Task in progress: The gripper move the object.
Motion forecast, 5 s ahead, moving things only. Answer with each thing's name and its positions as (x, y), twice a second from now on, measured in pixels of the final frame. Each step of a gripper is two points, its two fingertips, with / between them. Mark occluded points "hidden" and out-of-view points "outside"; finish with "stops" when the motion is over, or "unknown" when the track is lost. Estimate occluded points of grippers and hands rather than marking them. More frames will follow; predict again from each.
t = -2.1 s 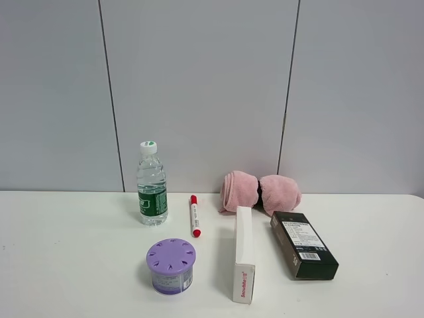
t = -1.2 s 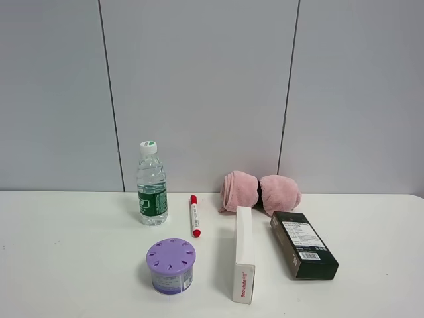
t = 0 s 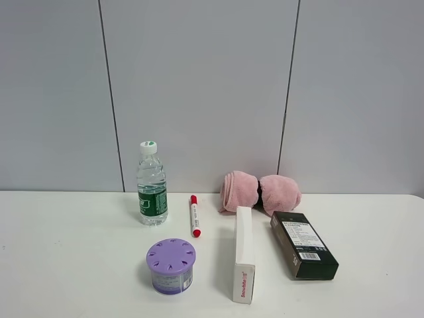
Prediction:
black robot gripper: outside outside outside (211, 116)/(246, 93) (239, 153)/(271, 125) (254, 179)/(281, 149) (255, 190)/(278, 164) (255, 201)/(274, 179) (256, 206)/(271, 186) (256, 206)/(269, 188) (257, 206)/(266, 190)

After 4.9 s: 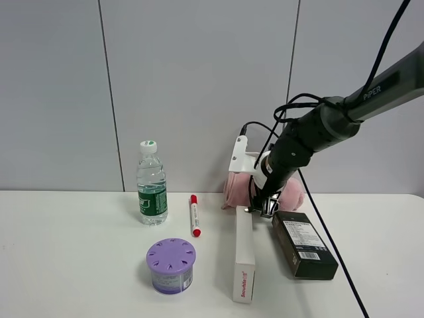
rolled pink towel with black band: (263, 192) (264, 192) (267, 192) (272, 179) (281, 145) (207, 86) (54, 72) (29, 155) (34, 214) (70, 232) (92, 240)
black robot gripper: (256, 207)/(266, 189) (258, 203)/(264, 193) (259, 202)/(266, 192) (262, 188)/(269, 178) (267, 150)/(277, 139) (187, 85)/(210, 73) (29, 36)/(62, 41) (18, 116)/(47, 124) (30, 182)/(55, 191) (71, 207)/(91, 215) (94, 218)/(113, 226)

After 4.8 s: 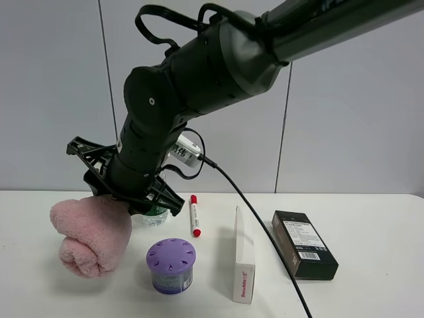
rolled pink towel with black band: (93, 235) (92, 247) (90, 262) (91, 264) (91, 265) (86, 263) (81, 261) stops
black robot gripper: (95, 212)/(114, 220) (92, 225)/(112, 232) (91, 239)/(111, 246) (90, 241)/(111, 248) (90, 241)/(111, 249) (89, 235)/(121, 246) (88, 229)/(131, 243) (100, 193)/(148, 194) (117, 143)/(167, 122) (196, 124)/(242, 98) (302, 136)/(342, 114)

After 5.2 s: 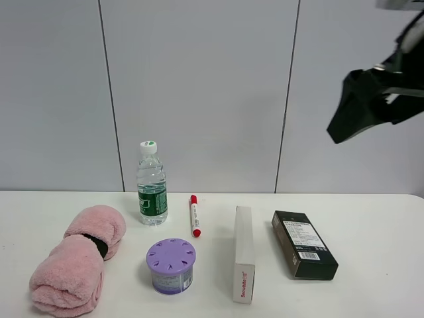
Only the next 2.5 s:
black robot gripper: (336, 142)/(374, 123) (422, 149)/(423, 133) outside outside outside outside

